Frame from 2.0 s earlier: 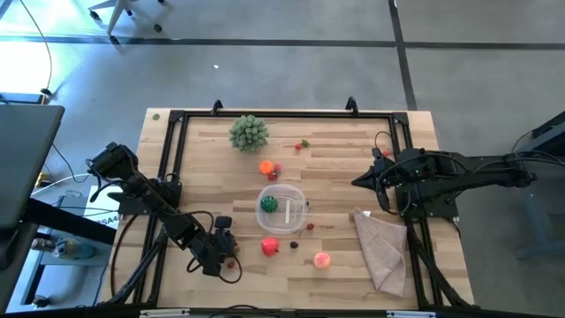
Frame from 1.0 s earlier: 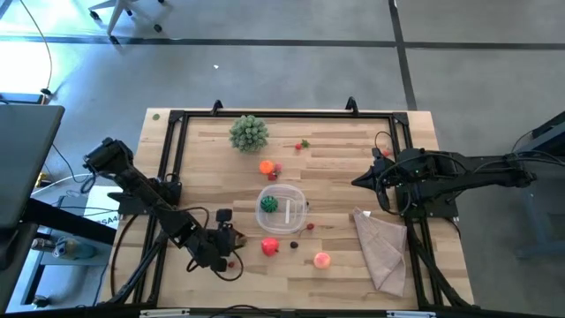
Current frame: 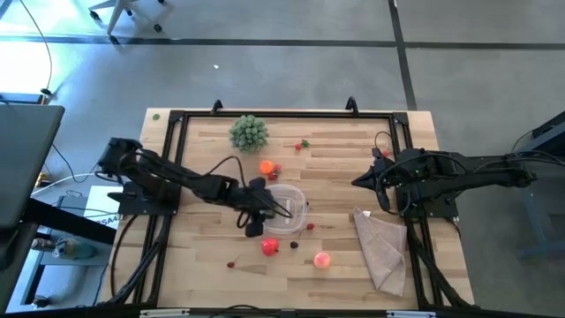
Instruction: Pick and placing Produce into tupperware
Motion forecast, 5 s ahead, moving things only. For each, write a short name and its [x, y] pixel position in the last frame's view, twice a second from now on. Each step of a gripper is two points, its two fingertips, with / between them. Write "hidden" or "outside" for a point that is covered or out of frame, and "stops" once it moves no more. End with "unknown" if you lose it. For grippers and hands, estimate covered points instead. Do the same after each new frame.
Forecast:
robot's left gripper: [274, 209]/[274, 217] [272, 211]/[272, 219] [271, 211]/[271, 220] [273, 214]/[273, 225] [255, 213]/[256, 223] [232, 236]/[232, 245] [225, 252]/[227, 261] [226, 260]/[227, 269] [230, 261]/[230, 270] stops

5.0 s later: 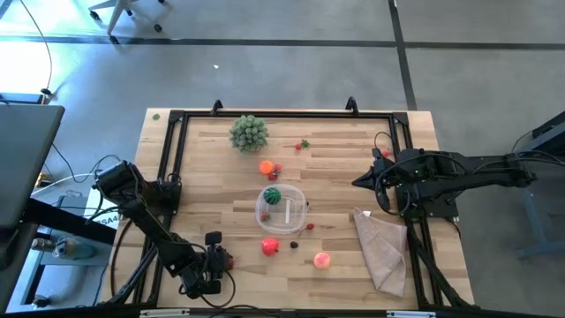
robot's left gripper: [233, 258]/[232, 267] [232, 261]/[232, 266] [233, 262]/[233, 266] [252, 250]/[252, 254] [274, 213]/[273, 217] [273, 208]/[273, 212] [272, 207]/[272, 210] [268, 207]/[268, 211] [268, 210]/[268, 213] [268, 207]/[268, 216] [273, 207]/[274, 217]

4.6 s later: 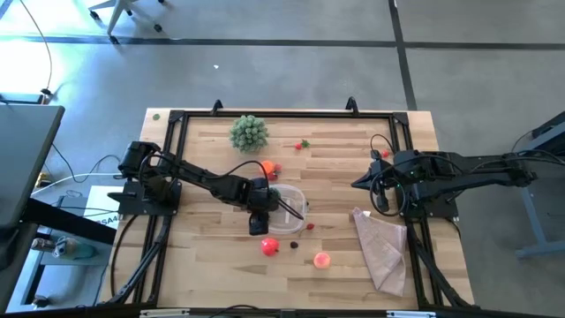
robot's left gripper: [268, 207]/[268, 217] [274, 209]/[275, 219] [262, 244]/[256, 255] [279, 256]/[270, 265] [274, 246]/[266, 253] [278, 243]/[270, 250] [278, 242]/[271, 249] [279, 243]/[266, 255] [280, 241]/[263, 257] stops

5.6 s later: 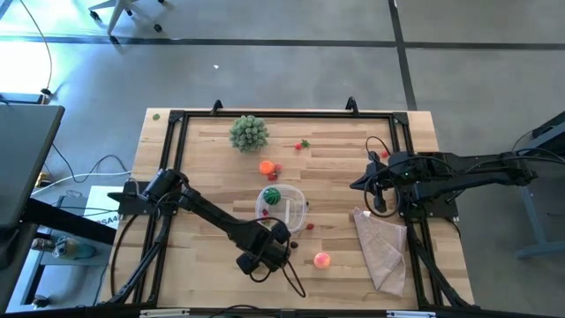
robot's left gripper: [278, 244]/[261, 259] [275, 246]/[263, 257] [275, 246]/[262, 257] [275, 245]/[262, 257] [275, 245]/[263, 256] [277, 247]/[266, 258] [289, 218]/[280, 228] [286, 246]/[281, 256] [283, 245]/[285, 254] [281, 243]/[282, 251] [276, 253]/[276, 261]

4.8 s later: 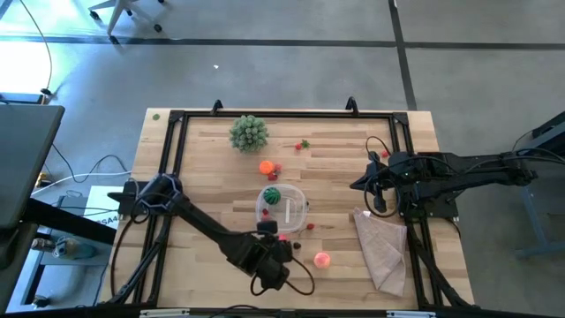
small strawberry: [265, 218] [265, 218] [265, 218] [265, 218] [265, 218] [267, 216] [270, 213] [272, 212] [276, 210] stops
dark red cherry: [265, 212] [265, 212] [265, 212] [265, 212] [265, 212] [266, 210] [269, 207] [270, 206] [273, 204] stops
red pomegranate: [281, 243] [281, 244] [281, 244] [282, 244] [284, 245] [284, 245] [285, 246] [285, 248] [286, 249] stops
clear plastic container: [282, 208] [282, 208] [282, 208] [282, 208] [282, 208] [283, 207] [286, 205] [287, 203] [290, 199] stops
robot's left gripper: [281, 247]/[281, 255] [268, 252]/[269, 260] [265, 247]/[266, 254] [273, 242]/[274, 249] [272, 245]/[273, 253] [277, 240]/[280, 258] [285, 237]/[287, 256] [286, 240]/[283, 260] [286, 241]/[280, 260] [290, 243]/[282, 261] [290, 246]/[281, 264]

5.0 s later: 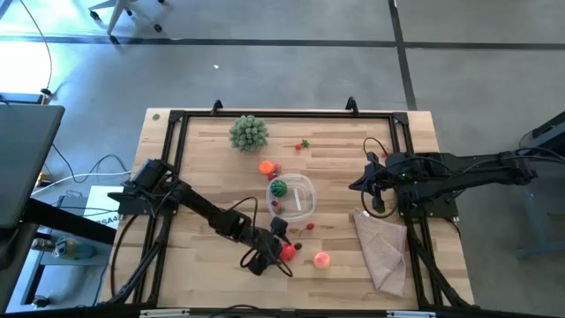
robot's left gripper: [290, 246]/[281, 264] [289, 249]/[279, 267] [290, 248]/[282, 266] [292, 250]/[283, 268] [294, 251]/[284, 269] [294, 252]/[285, 268] [293, 253]/[285, 268] [293, 253]/[285, 267] [293, 253]/[285, 267] [293, 253]/[286, 267] [301, 246]/[294, 262]

